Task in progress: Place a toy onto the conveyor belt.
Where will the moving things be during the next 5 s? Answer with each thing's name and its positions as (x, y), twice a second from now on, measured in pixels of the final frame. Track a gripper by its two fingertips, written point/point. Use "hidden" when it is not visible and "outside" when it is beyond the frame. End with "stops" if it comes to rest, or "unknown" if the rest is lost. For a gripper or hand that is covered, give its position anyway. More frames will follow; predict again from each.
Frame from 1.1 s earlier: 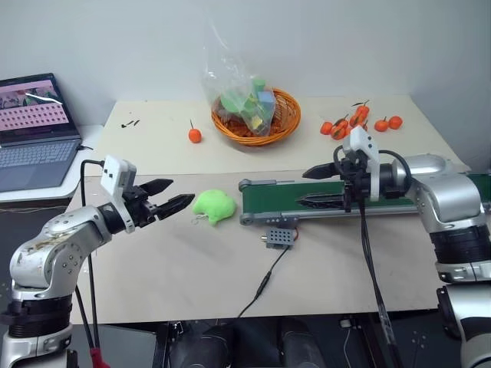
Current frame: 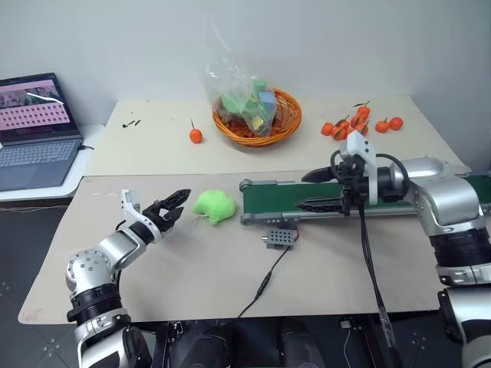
green plush toy: (215, 206) (216, 205) (217, 205) (213, 196) (193, 160) (213, 154) (258, 171) (268, 187) (288, 191) (324, 187) (367, 189)
left gripper: (184, 207)/(191, 189) (191, 208)/(196, 193) (197, 209)/(202, 197) (197, 200)/(201, 193) (178, 164)/(180, 159) (205, 155)/(209, 157) (252, 173)/(257, 175) (258, 188)/(263, 193) (261, 182)/(263, 198) (232, 157)/(246, 186) (200, 159)/(219, 180)
right gripper: (301, 179)/(295, 205) (307, 180)/(300, 206) (311, 180)/(304, 206) (314, 180)/(305, 205) (315, 176)/(306, 202) (310, 180)/(303, 206) (316, 180)/(308, 206) (322, 181)/(311, 206) (322, 180)/(310, 205) (314, 175)/(305, 202) (291, 162)/(285, 190)

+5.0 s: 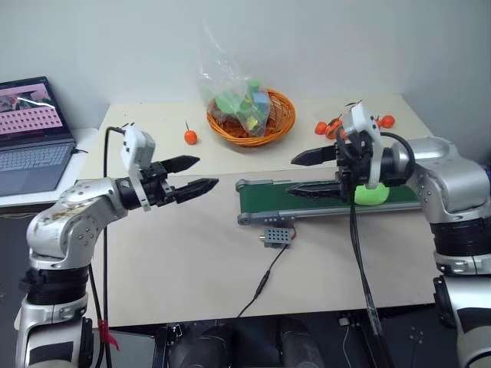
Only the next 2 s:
green plush toy: (367, 189) (407, 185) hidden (475, 177) (486, 173)
left gripper: (200, 159)/(219, 180) (196, 158)/(217, 176) (200, 155)/(222, 173) (202, 153)/(223, 171) (203, 153)/(225, 170)
right gripper: (291, 162)/(285, 190) (286, 160)/(281, 189) (286, 158)/(280, 185) stops

